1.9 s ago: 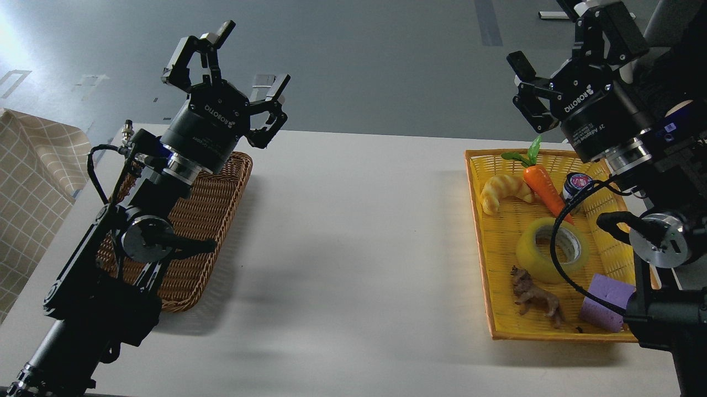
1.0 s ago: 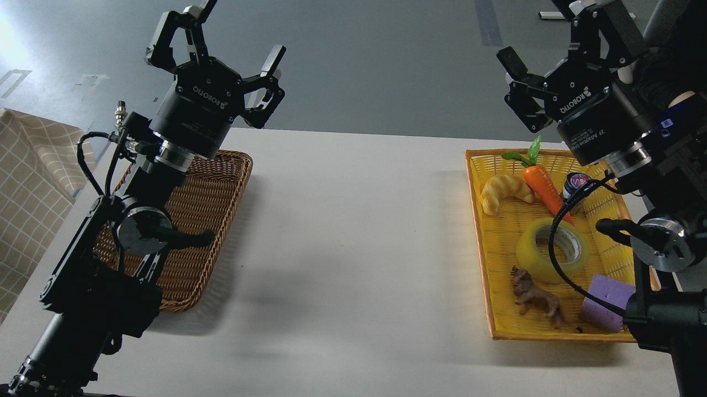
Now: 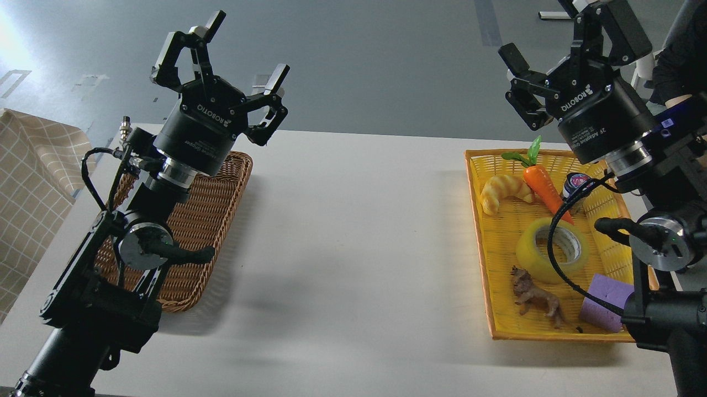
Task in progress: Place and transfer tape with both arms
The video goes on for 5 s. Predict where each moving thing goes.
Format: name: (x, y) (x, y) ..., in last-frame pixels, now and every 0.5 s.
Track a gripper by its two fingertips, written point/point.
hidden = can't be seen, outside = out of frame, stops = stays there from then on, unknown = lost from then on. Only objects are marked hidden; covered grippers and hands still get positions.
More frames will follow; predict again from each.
left gripper: (222, 12)/(286, 65) (219, 11)/(284, 64) (216, 9)/(282, 62) (216, 10)/(282, 63) (217, 13)/(282, 65) (223, 16)/(285, 68) (227, 20)/(289, 73) (234, 24)/(294, 77) (234, 27)/(294, 81) (232, 29)/(291, 82) (229, 29)/(288, 82)
right gripper: (505, 47)/(559, 0) (503, 47)/(556, 0) (525, 47)/(571, 0) outside outside outside outside (629, 189)/(634, 197) (606, 196)/(611, 205) (581, 214)/(585, 224) (569, 223)/(573, 234)

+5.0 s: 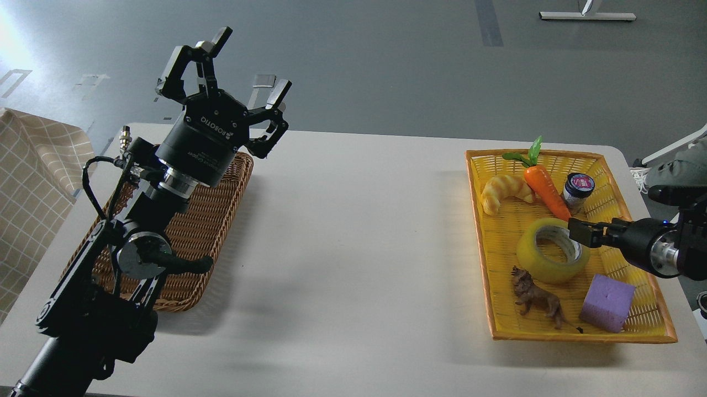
yellow tape roll: (552, 249) (552, 249) (552, 249) (552, 249) (552, 249) (552, 249) (552, 249) (552, 252) (550, 251) (556, 193) (517, 113)
left gripper: (229, 29)/(288, 82) (231, 30)/(290, 83) (232, 34)/(291, 86) (231, 34)/(291, 87) (231, 37)/(289, 88) (230, 38)/(289, 89) (230, 39)/(288, 90) stops
right gripper: (569, 223)/(573, 234) (562, 231)/(565, 244) (555, 240)/(559, 253) (557, 242)/(561, 257) (557, 244)/(562, 257) (559, 244)/(564, 258) (561, 245)/(566, 259) (564, 248)/(569, 261) (564, 248)/(569, 260) (572, 191)/(578, 203) (537, 110)/(543, 123)

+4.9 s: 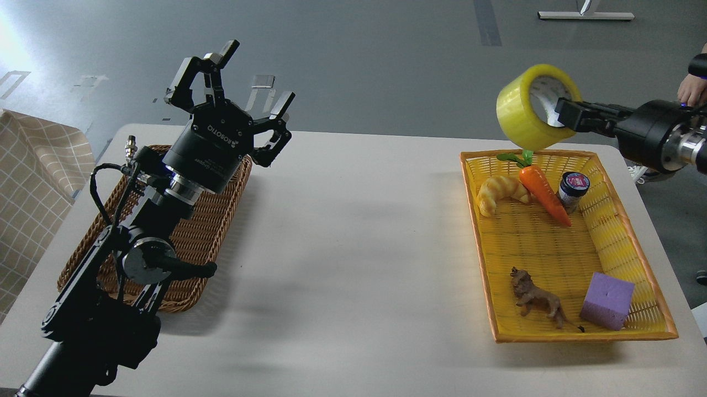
yellow tape roll: (538, 107) (419, 141) (357, 183) (345, 217) (347, 235) (349, 241) stops
left gripper: (235, 42)/(292, 94) (231, 40)/(288, 91) (225, 37)/(283, 89) (219, 36)/(278, 88) (215, 36)/(275, 87) (211, 40)/(271, 90) (207, 44)/(267, 93) (207, 46)/(266, 95) (211, 45)/(270, 94) (222, 46)/(281, 96) (228, 49)/(288, 98)
right gripper: (558, 105)/(564, 118) (437, 134)/(443, 147) (371, 174)/(379, 186) (357, 210)/(366, 221) (358, 227)/(366, 238) (358, 233)/(366, 244) (353, 222)/(361, 236) (340, 180)/(346, 193) (408, 72)/(411, 99) (581, 26)/(601, 30) (687, 46)/(706, 17)

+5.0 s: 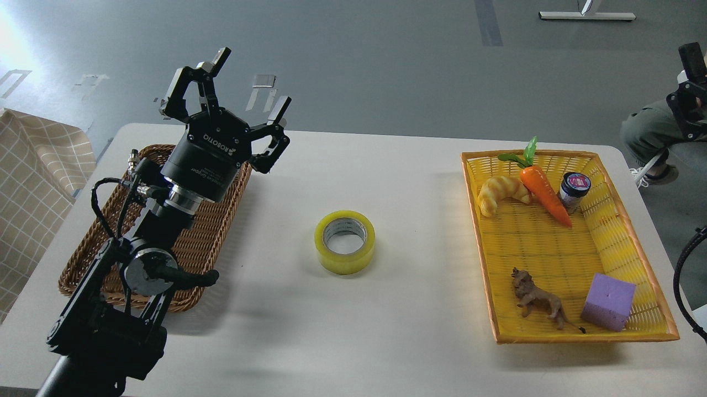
left gripper: (228, 49)/(288, 98) (253, 47)/(300, 99) (314, 94)/(333, 101) (304, 157)/(344, 157) (292, 201)/(338, 204) (299, 213)/(345, 220) (302, 212)/(345, 224) (295, 211)/(337, 226) (298, 215)/(339, 232) (310, 222)/(349, 242) (319, 225)/(343, 239)
right gripper: (687, 46)/(706, 17) (685, 46)/(706, 17) (688, 47)/(706, 17) (689, 47)/(706, 18) (688, 51)/(706, 21) (691, 54)/(706, 25) (696, 54)/(706, 25) (705, 61)/(706, 31) outside outside outside

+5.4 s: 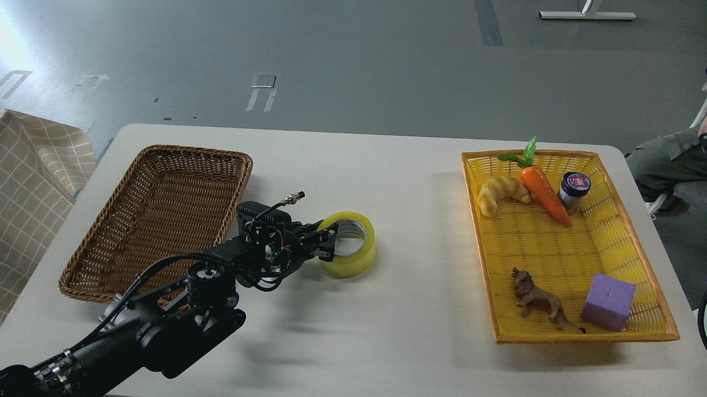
yellow tape roll: (346, 244) (330, 214) (302, 184) (273, 155) (203, 162) (169, 188) (165, 206) (165, 215) (165, 223) stops
left gripper: (325, 226)/(336, 235) (308, 196)/(319, 204) (280, 164)/(292, 173) (252, 131)/(264, 142) (181, 139)/(192, 150) (147, 168)/(158, 178) (142, 188)/(154, 198) (142, 197)/(153, 207) (140, 201)/(155, 214) (142, 170)/(175, 190) (180, 84)/(218, 91)

